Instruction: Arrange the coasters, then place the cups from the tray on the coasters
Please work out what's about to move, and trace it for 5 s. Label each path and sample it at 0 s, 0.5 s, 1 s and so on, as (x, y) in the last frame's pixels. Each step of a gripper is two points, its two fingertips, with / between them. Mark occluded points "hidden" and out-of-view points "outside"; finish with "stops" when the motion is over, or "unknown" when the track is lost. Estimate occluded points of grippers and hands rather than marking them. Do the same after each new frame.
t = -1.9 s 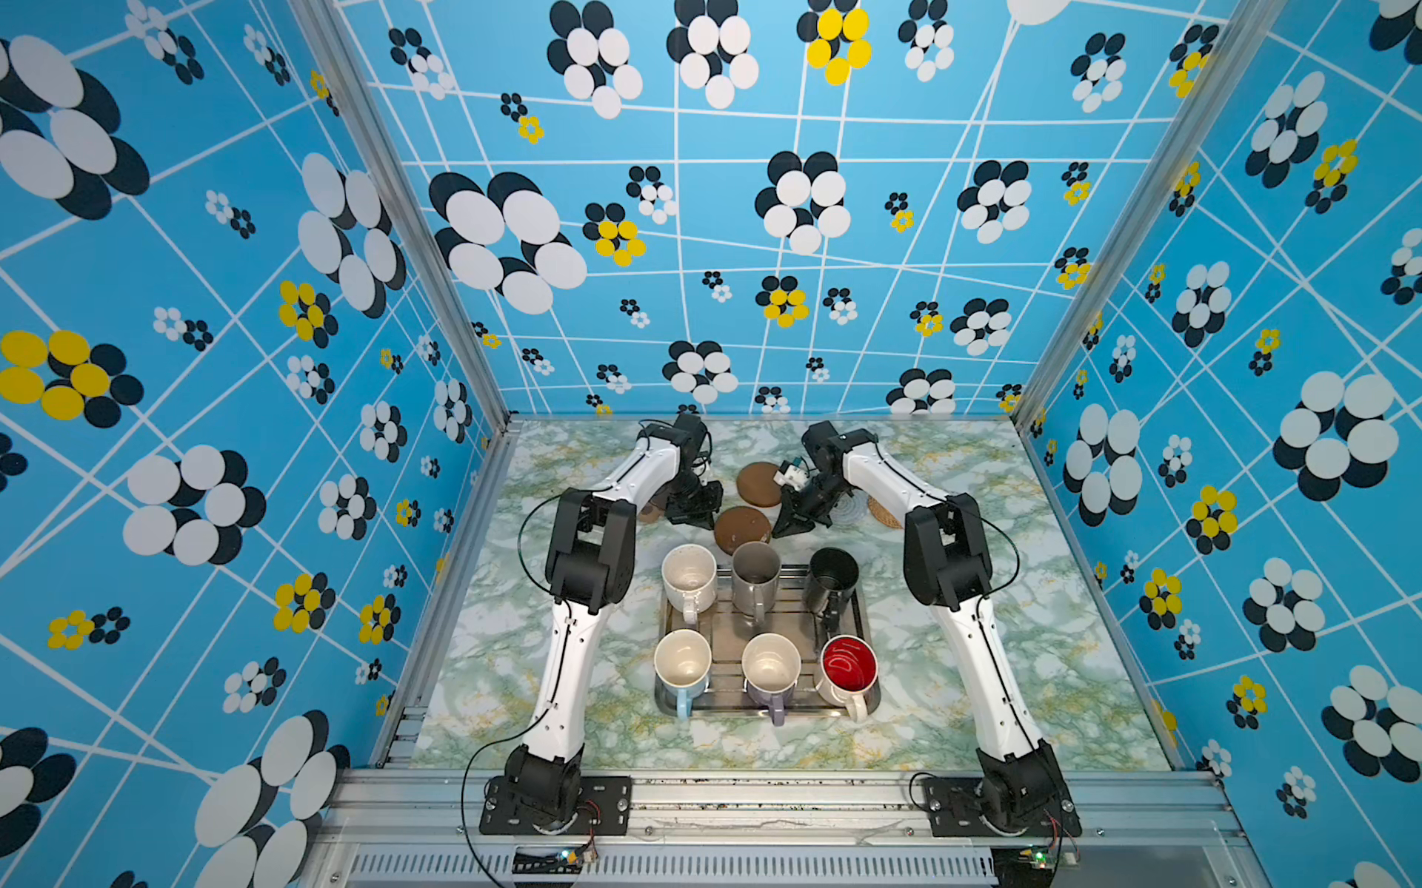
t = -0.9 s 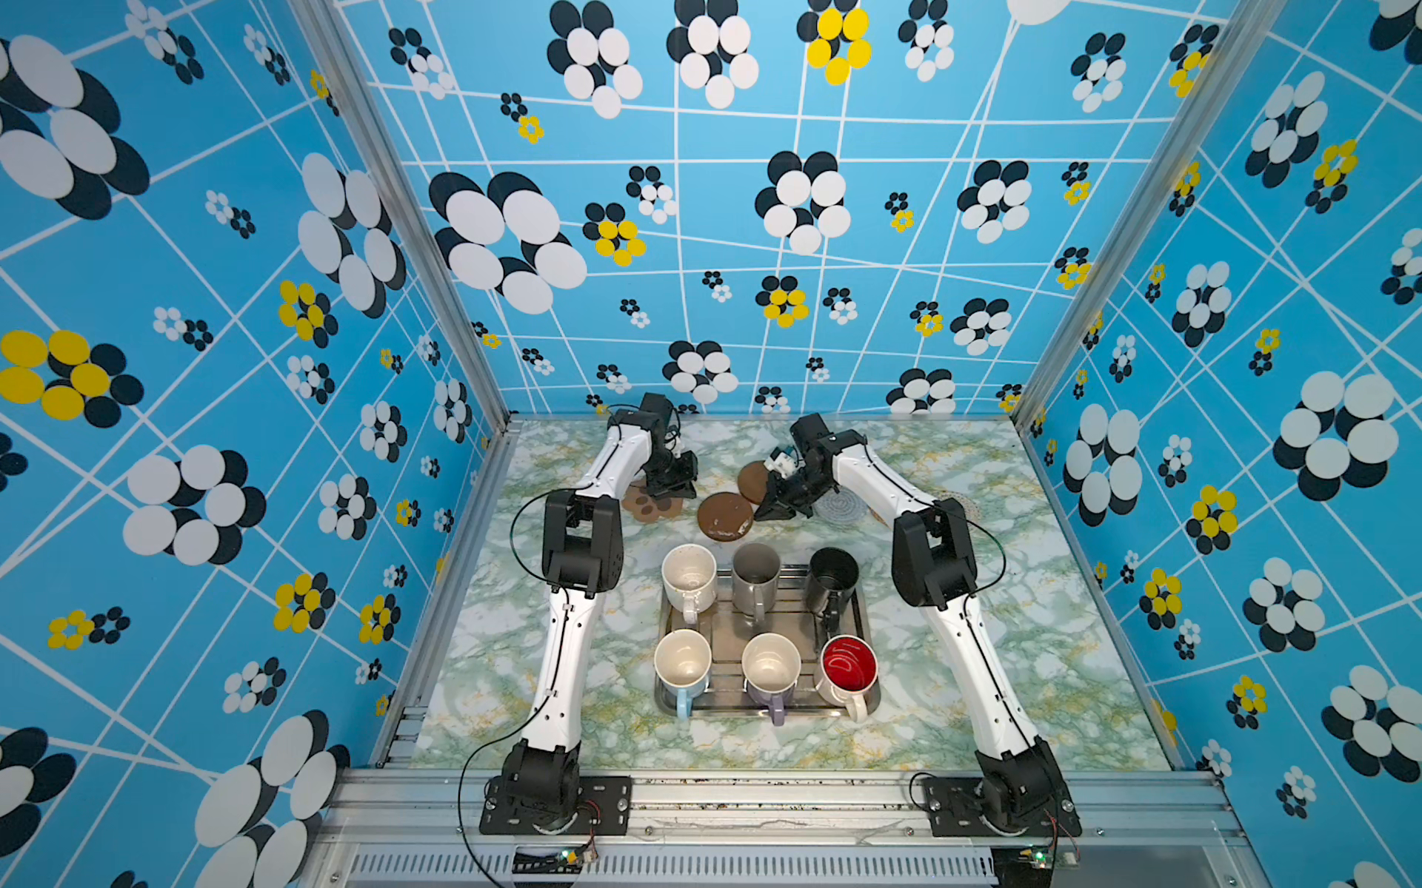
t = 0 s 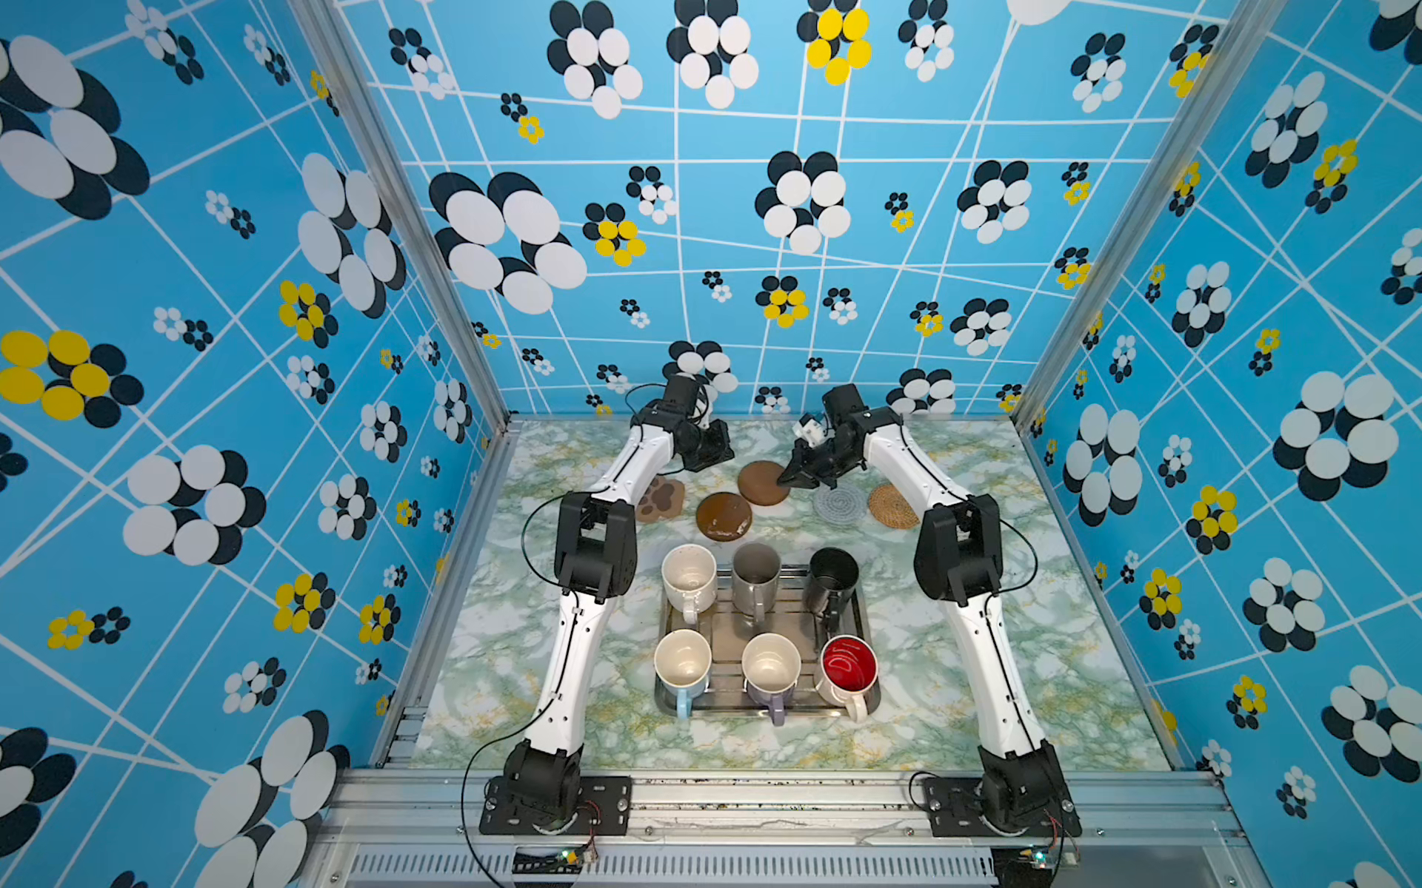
matte brown round coaster: (762, 482) (762, 482) (762, 482) (762, 482) (768, 486) (779, 496) stops
robot's left gripper: (734, 454)/(734, 454) (735, 446)/(735, 446) (736, 450)/(736, 450) (742, 454)/(743, 454) (752, 462)/(752, 462) (772, 474)/(772, 474) (777, 479)/(777, 479) (770, 470)/(770, 470) (725, 433)/(725, 433) (705, 492)/(705, 492) (704, 501)/(704, 501)
robot's right gripper: (777, 483)/(778, 483) (789, 460)/(790, 461) (783, 459)/(784, 460) (786, 457)/(787, 457) (788, 463)/(788, 464) (799, 472)/(800, 472) (804, 482)/(804, 483) (800, 470)/(801, 471) (760, 490)/(761, 491) (755, 531)/(756, 531) (748, 548)/(749, 549)

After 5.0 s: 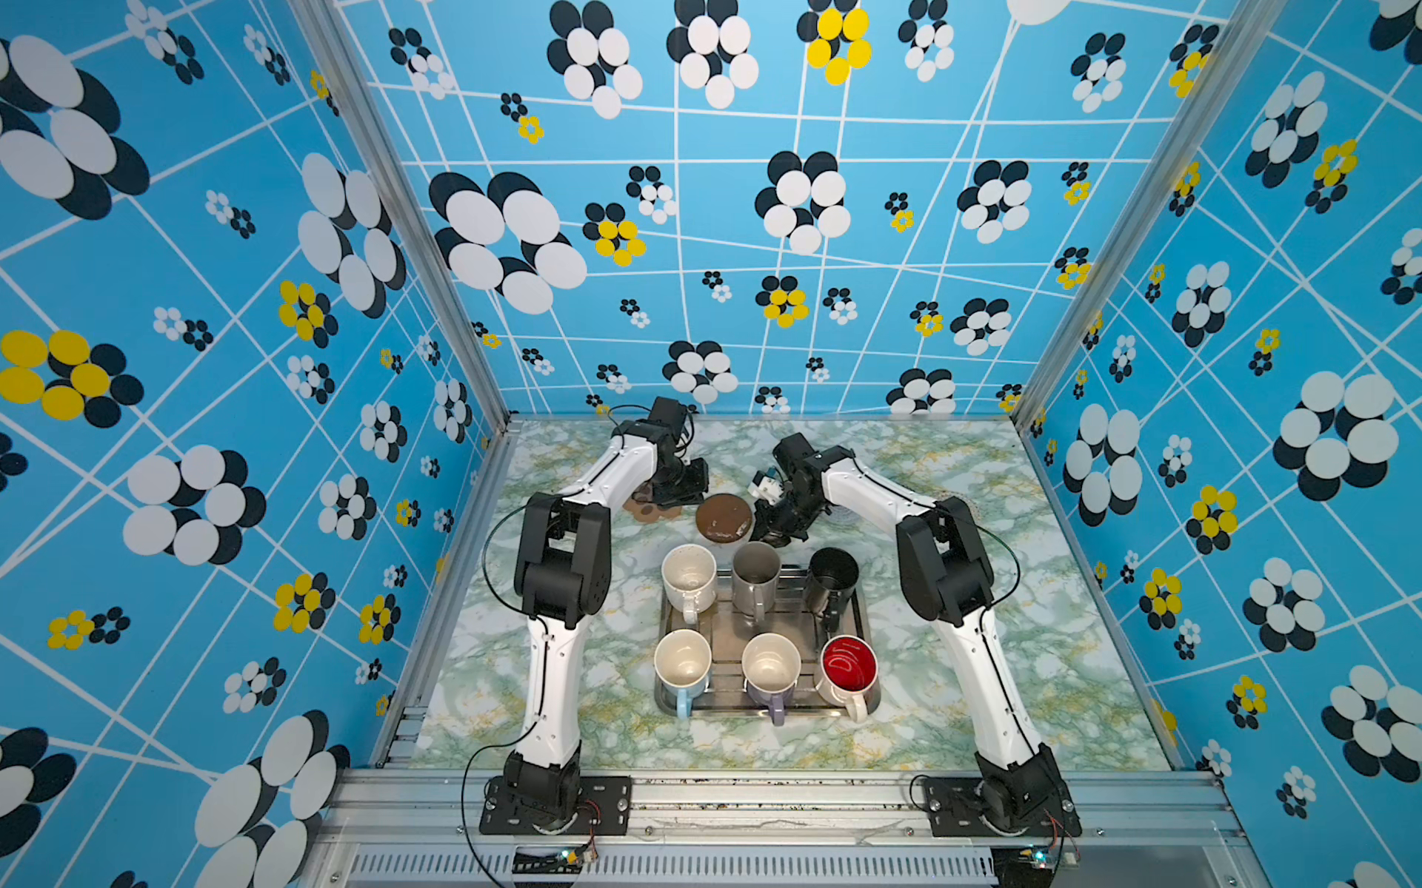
robot's left gripper: (704, 501)/(704, 501) (704, 503)/(704, 503) (704, 503)/(704, 503) (703, 504)/(704, 503) (693, 484)/(693, 484) (637, 452)/(653, 447) (636, 478)/(663, 470) (643, 477)/(672, 476) (649, 483)/(679, 483) stops
robot's right gripper: (748, 548)/(749, 549) (740, 545)/(741, 545) (733, 541)/(734, 541) (723, 529)/(724, 529) (725, 506)/(726, 507) (783, 455)/(784, 455) (824, 482)/(825, 483) (827, 495)/(827, 496) stops

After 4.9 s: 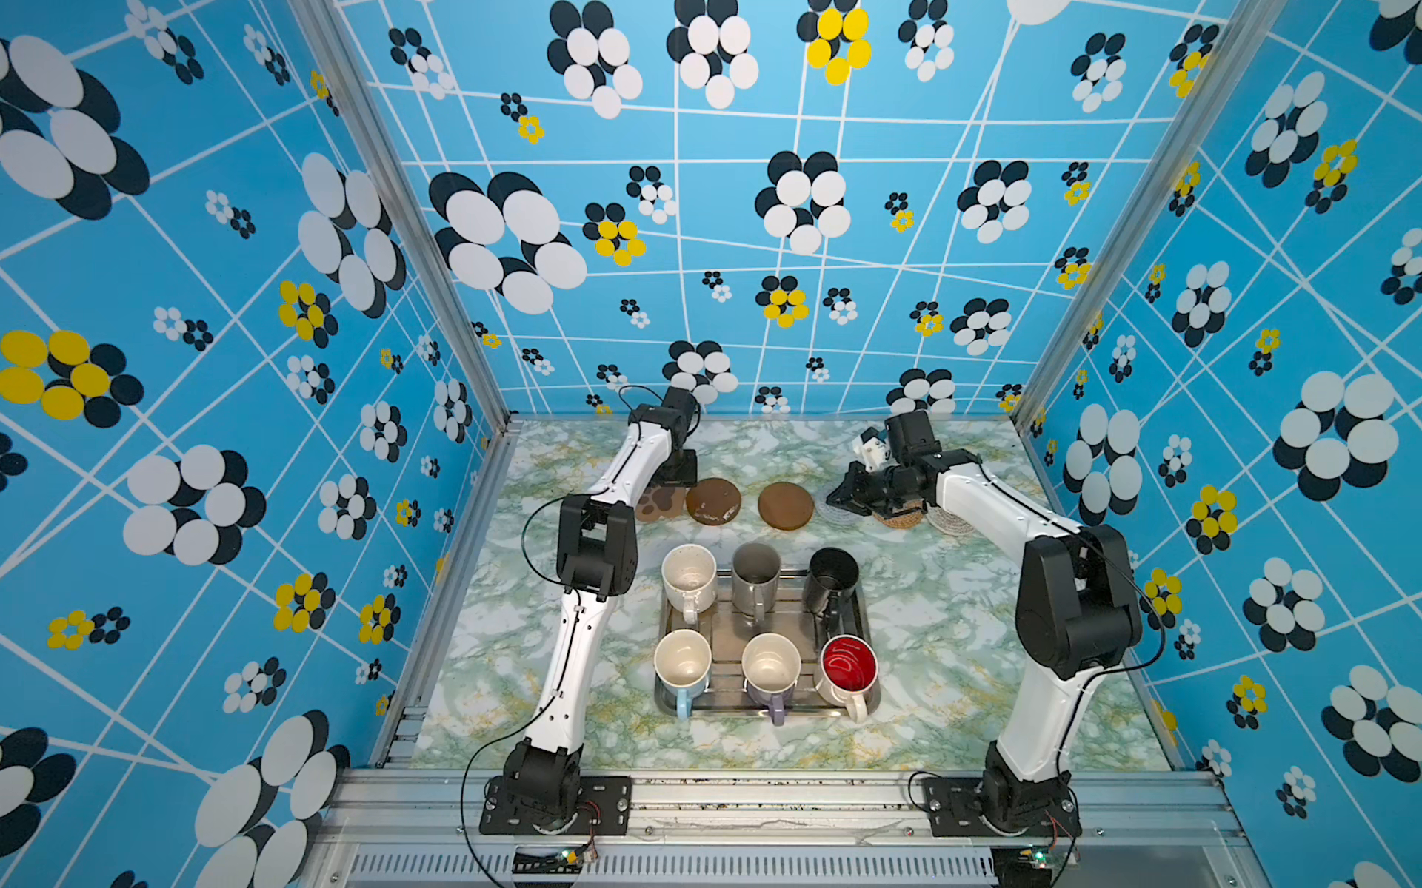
robot's left gripper: (658, 485)/(687, 485) (657, 487)/(685, 488) (655, 488)/(684, 489) (659, 465)/(689, 464) (679, 406)/(712, 403) (709, 421)/(742, 423) (708, 424)/(743, 427) stops
robot's right gripper: (827, 500)/(828, 501) (827, 502)/(828, 502) (827, 505)/(828, 505) (829, 500)/(830, 501) (900, 455)/(900, 456) (930, 476)/(931, 477) (947, 494)/(957, 499) (941, 499)/(955, 506) (941, 495)/(953, 502) stops

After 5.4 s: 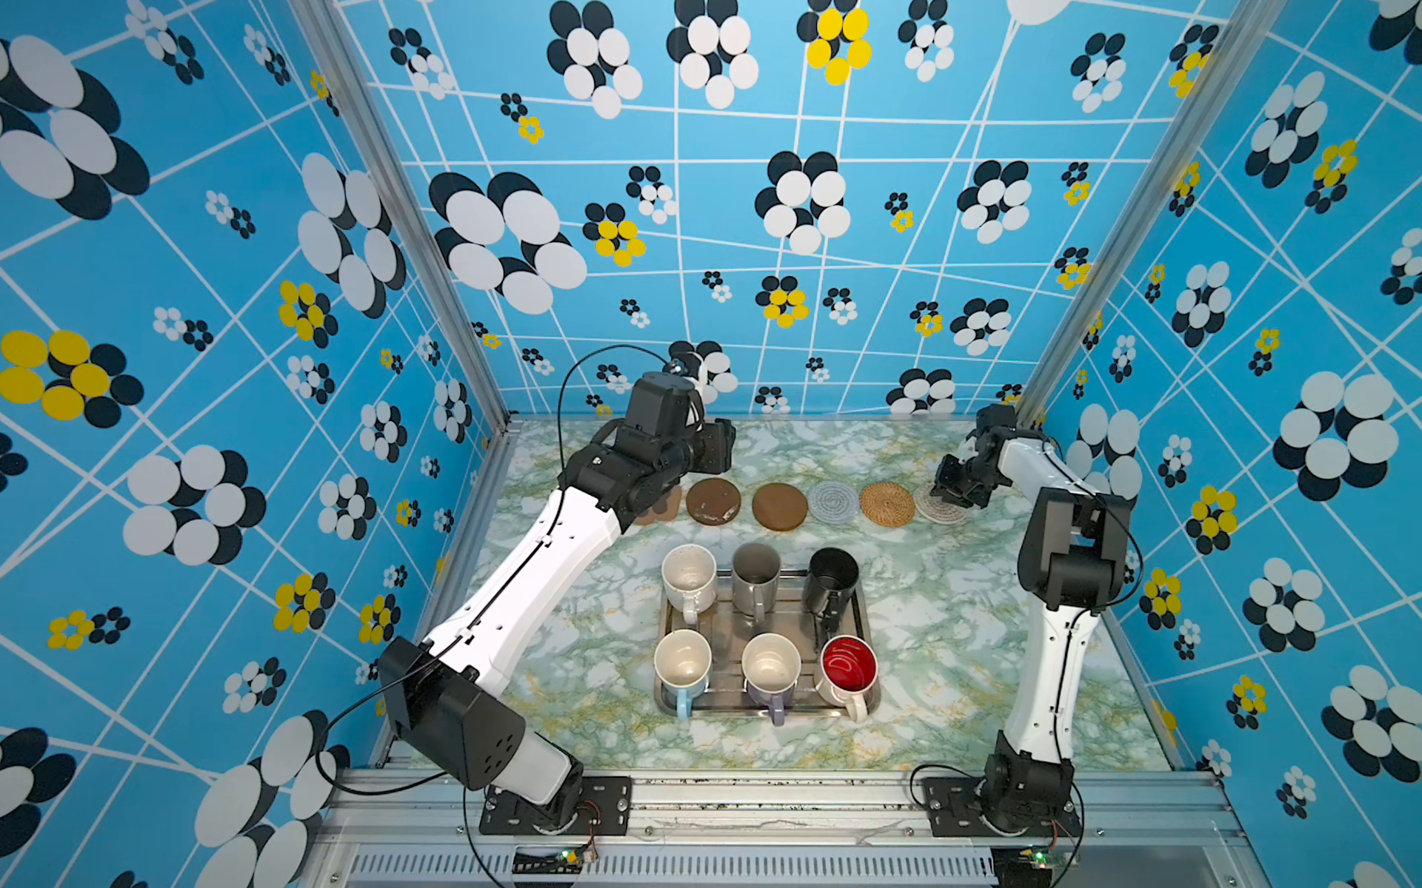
robot's left gripper: (699, 431)/(735, 433) (696, 429)/(733, 431) (694, 430)/(731, 433) (700, 424)/(739, 426) (709, 482)/(749, 487) (685, 495)/(725, 498) stops
robot's right gripper: (931, 494)/(942, 499) (930, 493)/(941, 500) (935, 459)/(947, 465) (902, 468)/(918, 473) (849, 505)/(872, 505) (854, 564)/(878, 561) (837, 601)/(864, 596) (827, 614)/(857, 610) (823, 613)/(852, 611) stops

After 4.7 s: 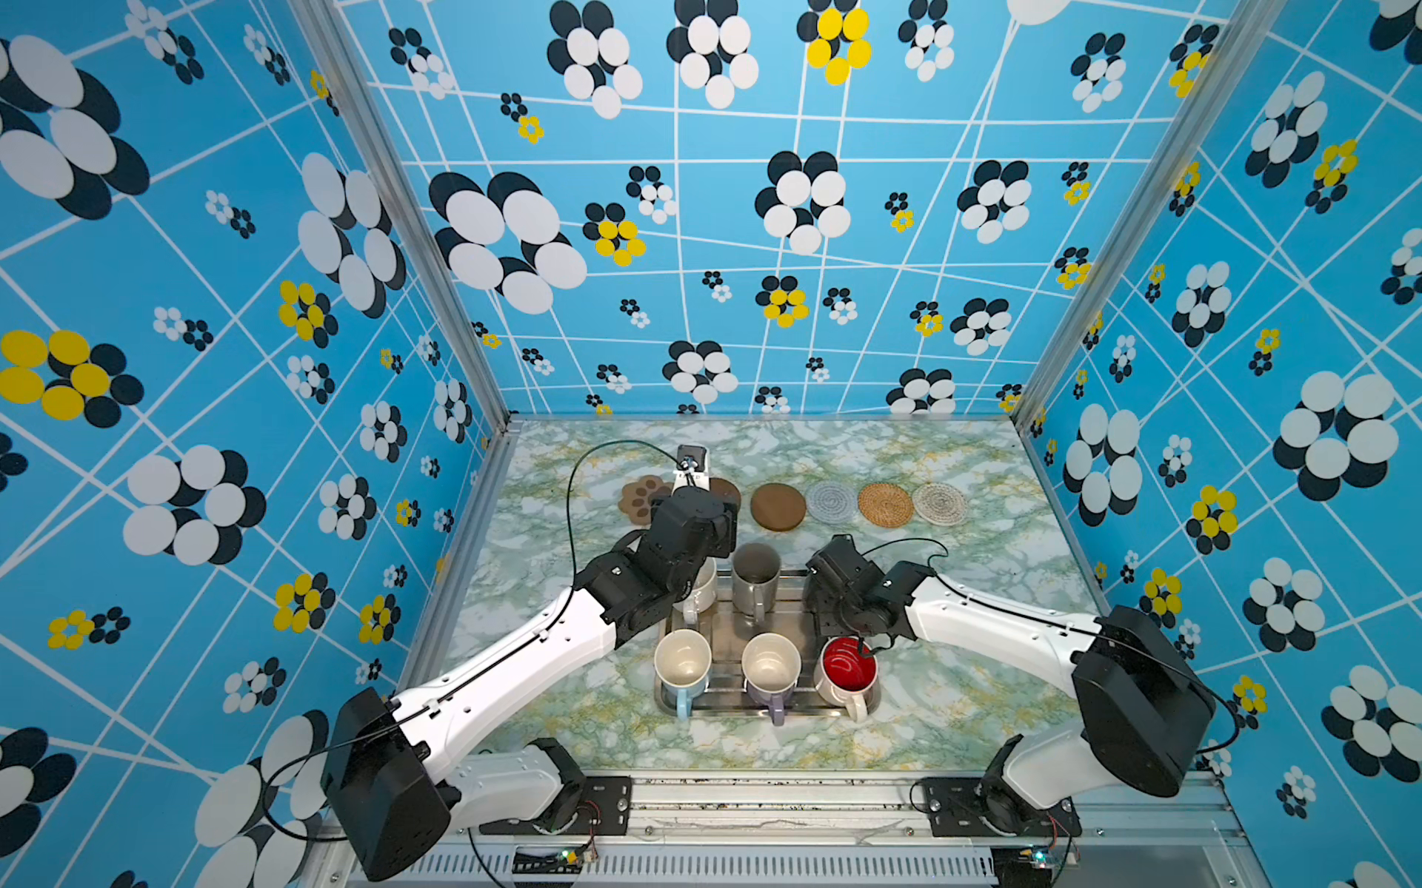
black mug: (831, 584) (831, 584) (831, 583) (832, 579) (839, 561) (864, 520) (915, 493) (940, 485) stops
robot's left gripper: (687, 495)/(730, 500) (686, 498)/(729, 503) (686, 498)/(729, 503) (686, 497)/(729, 501) (686, 497)/(728, 501) (680, 499)/(722, 503) (668, 501)/(711, 505) stops
robot's right gripper: (823, 616)/(846, 615) (828, 612)/(838, 611) (830, 612)/(839, 611) (836, 604)/(845, 604) (839, 595)/(848, 594) (863, 546)/(873, 545) (915, 516)/(924, 517) (953, 507)/(962, 508) stops

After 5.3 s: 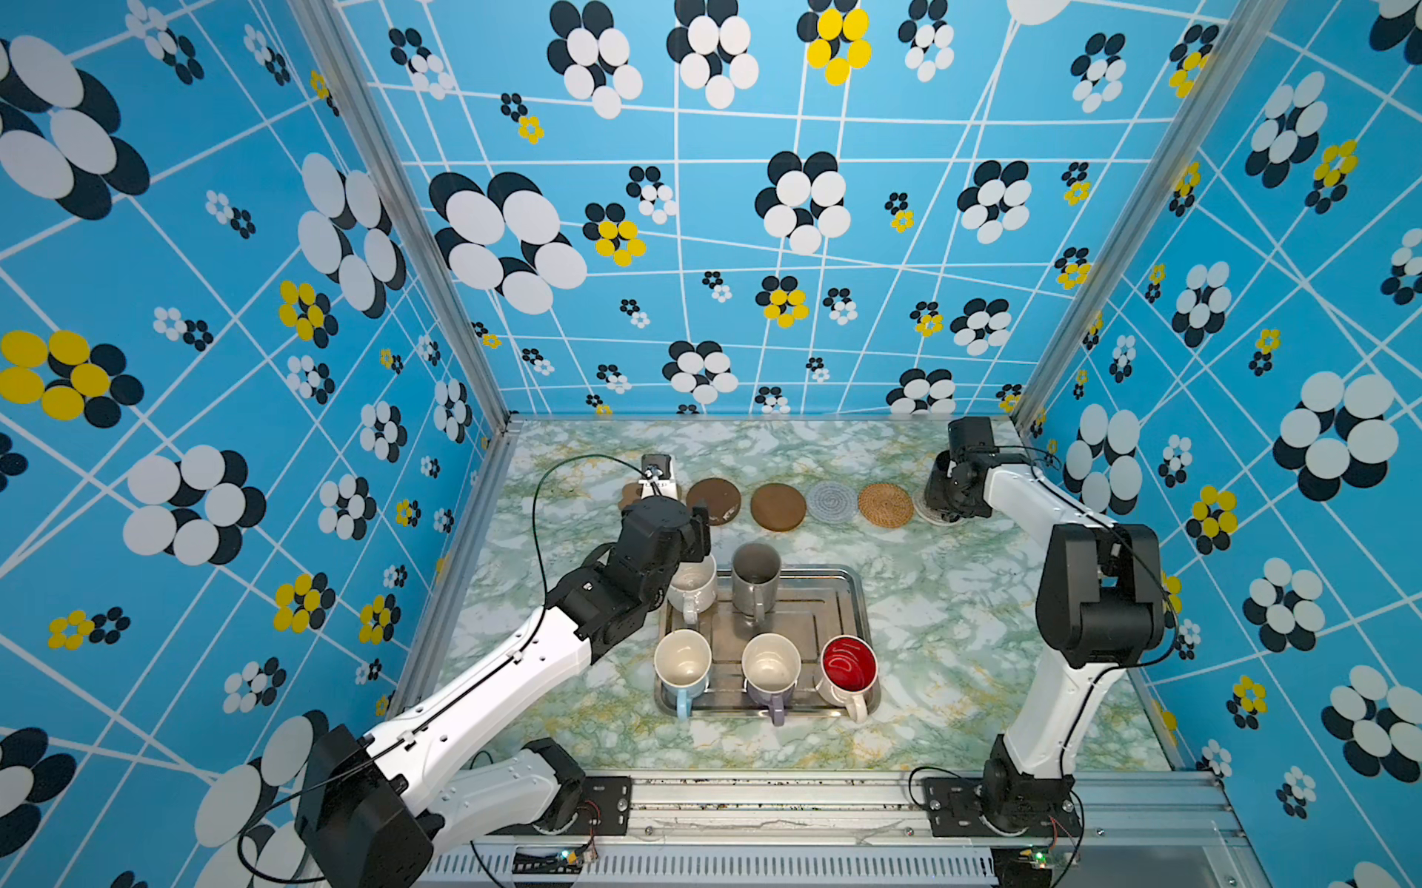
robot's right gripper: (945, 501)/(954, 503) (943, 504)/(952, 506) (945, 504)/(953, 505) (943, 505)/(952, 507) (942, 503)/(951, 505) (942, 504)/(951, 505) (942, 504)/(951, 505) (939, 505)/(955, 508) (947, 491)/(975, 497) (913, 455)/(946, 462) (873, 482)/(901, 491)

